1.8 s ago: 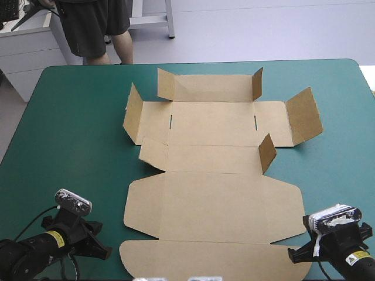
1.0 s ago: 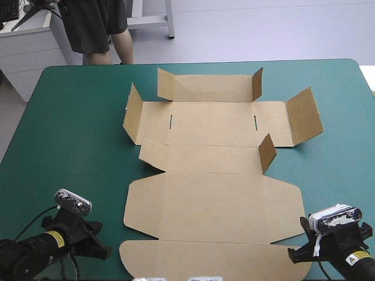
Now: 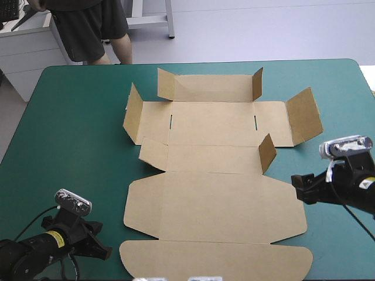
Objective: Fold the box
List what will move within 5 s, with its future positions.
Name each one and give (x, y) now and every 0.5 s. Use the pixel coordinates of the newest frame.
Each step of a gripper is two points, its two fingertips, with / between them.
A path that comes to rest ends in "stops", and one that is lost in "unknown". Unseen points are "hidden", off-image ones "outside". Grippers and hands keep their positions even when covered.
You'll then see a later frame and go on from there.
brown cardboard box: (216, 173) (216, 173) (216, 173) (217, 173) (228, 165) (221, 170) (214, 175) (208, 180) (206, 183) stops
left gripper: (102, 225)/(112, 249) (102, 225)/(112, 249) (102, 225)/(112, 249) (102, 224)/(112, 248) (98, 204)/(108, 233) (98, 202)/(109, 232) (99, 199)/(109, 230) stops
right gripper: (296, 192)/(292, 177) (267, 146)/(270, 140) (255, 147)/(267, 146) (263, 150)/(267, 149) (266, 129)/(269, 126) (243, 129)/(246, 126) (221, 128)/(222, 125) (204, 129)/(204, 126) (203, 134)/(203, 125) (209, 138)/(212, 117) (223, 133)/(233, 114)

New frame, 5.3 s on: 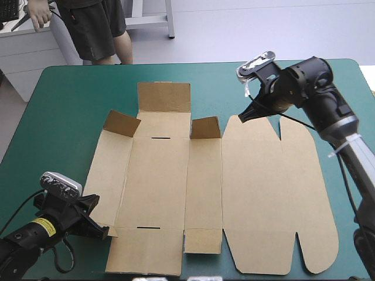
left gripper: (99, 197)/(109, 229) (98, 200)/(108, 231) (106, 190)/(116, 214) (117, 171)/(128, 186) (132, 153)/(143, 163) (91, 129)/(91, 140) (55, 124)/(55, 137) (67, 146)/(69, 151) (84, 164)/(87, 166) (101, 180)/(105, 181) (113, 194)/(118, 194)
right gripper: (240, 119)/(255, 106) (273, 160)/(293, 143) (292, 216)/(312, 198) (303, 241)/(321, 220) (305, 246)/(323, 225) stops

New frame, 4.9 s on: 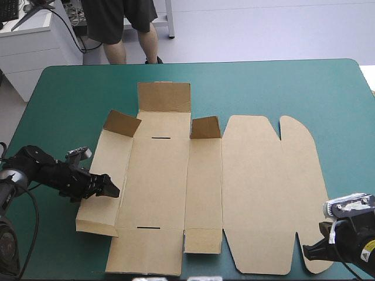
brown cardboard box: (207, 184) (209, 183) (209, 172) (212, 178) (215, 183) (213, 189) (212, 190) (211, 191) (210, 194) stops
left gripper: (114, 193)/(119, 193) (109, 195)/(115, 195) (112, 168)/(117, 168) (141, 144)/(144, 147) (170, 120)/(171, 126) (176, 119)/(176, 125) (177, 119)/(176, 125) (177, 121)/(176, 127) stops
right gripper: (303, 248)/(320, 225) (303, 248)/(320, 225) (307, 247)/(325, 223) (313, 243)/(331, 217) (319, 239)/(337, 210) (319, 238)/(337, 210) (319, 237)/(336, 210) (318, 238)/(333, 210) (315, 208)/(316, 185) (288, 125)/(293, 113) (277, 117)/(282, 108)

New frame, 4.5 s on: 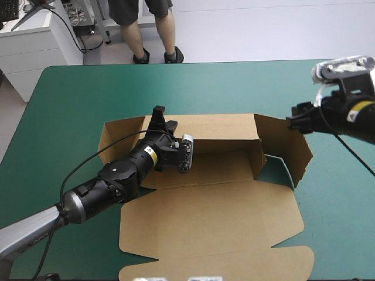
brown cardboard box: (210, 194) (210, 194) (210, 194) (208, 195) (204, 197) (203, 198) (203, 198) (202, 198) (201, 199) (201, 199) (210, 199)
left gripper: (177, 123)/(176, 129) (177, 123)/(176, 129) (177, 123)/(176, 129) (177, 123)/(176, 129) (177, 123)/(176, 129) (177, 123)/(176, 129) (177, 123)/(176, 129) (177, 123)/(176, 129) (177, 123)/(176, 129) (178, 123)/(176, 130) (188, 118)/(187, 141)
right gripper: (287, 121)/(292, 109) (277, 117)/(282, 108) (267, 112)/(271, 107) (261, 118)/(265, 114) (263, 139)/(267, 136) (260, 155)/(262, 151) (256, 167)/(258, 162) (253, 166)/(251, 156) (249, 164)/(243, 149) (250, 166)/(248, 147) (250, 157)/(254, 142)

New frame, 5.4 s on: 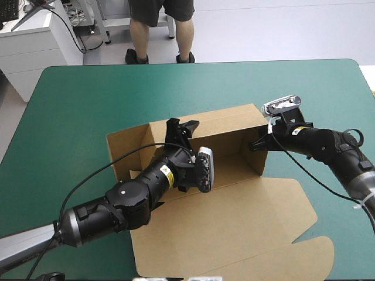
brown cardboard box: (214, 197) (214, 194) (214, 194) (218, 196) (222, 198) (221, 194) (220, 189) (219, 186) stops
left gripper: (198, 122)/(199, 158) (217, 162)/(216, 171) (186, 150)/(189, 160) (131, 156)/(142, 175) (77, 163)/(96, 190) (69, 165)/(89, 194) (68, 166)/(89, 196) stops
right gripper: (251, 147)/(258, 139) (253, 144)/(260, 139) (253, 144)/(260, 139) (255, 147)/(261, 143) (257, 151)/(263, 146) (256, 142)/(262, 138) (254, 131)/(260, 128) (256, 123)/(264, 123) (261, 117)/(270, 120) (252, 119)/(260, 124) (248, 126)/(265, 124)

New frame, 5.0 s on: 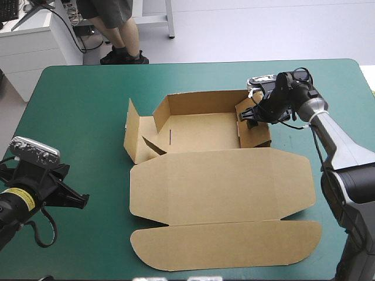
brown cardboard box: (217, 183) (218, 184) (242, 185) (252, 171) (254, 162) (252, 163) (250, 164) (248, 164) (249, 162) (248, 157) (239, 152)
left gripper: (69, 167)/(89, 197) (69, 167)/(89, 197) (69, 167)/(89, 197) (78, 165)/(98, 193) (87, 156)/(101, 174) (97, 146)/(103, 153) (109, 147)/(113, 153) (122, 148)/(123, 152) (134, 141)/(135, 145) (143, 132)/(144, 136) (146, 127)/(147, 131)
right gripper: (248, 126)/(265, 124) (255, 125)/(261, 124) (276, 119)/(282, 118) (296, 106)/(303, 105) (305, 99)/(314, 97) (302, 99)/(311, 97) (300, 99)/(309, 97) (299, 99)/(308, 97) (297, 98)/(306, 96) (290, 96)/(299, 94) (271, 93)/(280, 92)

